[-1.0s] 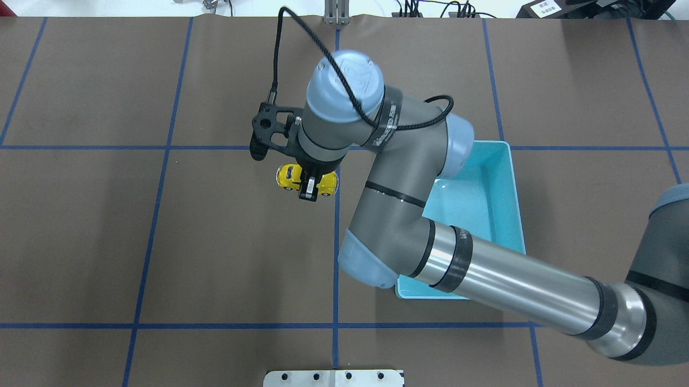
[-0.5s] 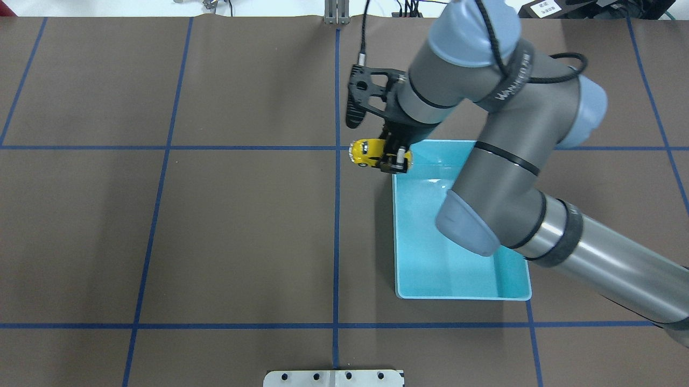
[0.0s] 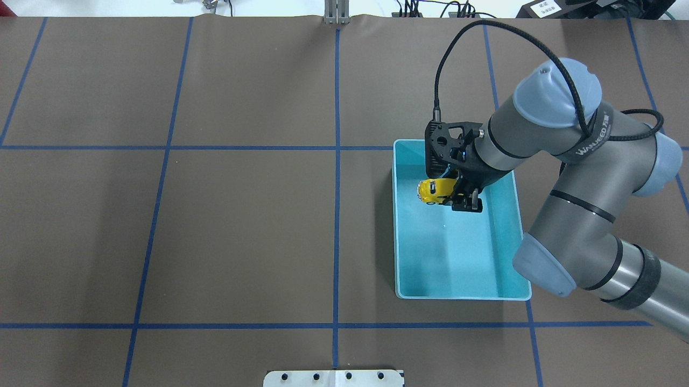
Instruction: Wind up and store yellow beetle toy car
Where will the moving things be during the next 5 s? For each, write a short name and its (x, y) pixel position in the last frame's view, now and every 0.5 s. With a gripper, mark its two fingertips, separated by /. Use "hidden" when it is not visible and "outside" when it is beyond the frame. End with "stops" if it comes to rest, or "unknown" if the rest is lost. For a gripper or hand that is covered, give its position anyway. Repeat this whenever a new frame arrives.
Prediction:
yellow beetle toy car: (447, 191) (442, 218) stops
robot's right gripper: (445, 200)/(444, 179) (443, 227)/(440, 208) (444, 232)/(442, 206) (440, 212)/(445, 171) (496, 117)/(531, 94) (612, 90)/(659, 83) (681, 114)/outside outside outside outside outside

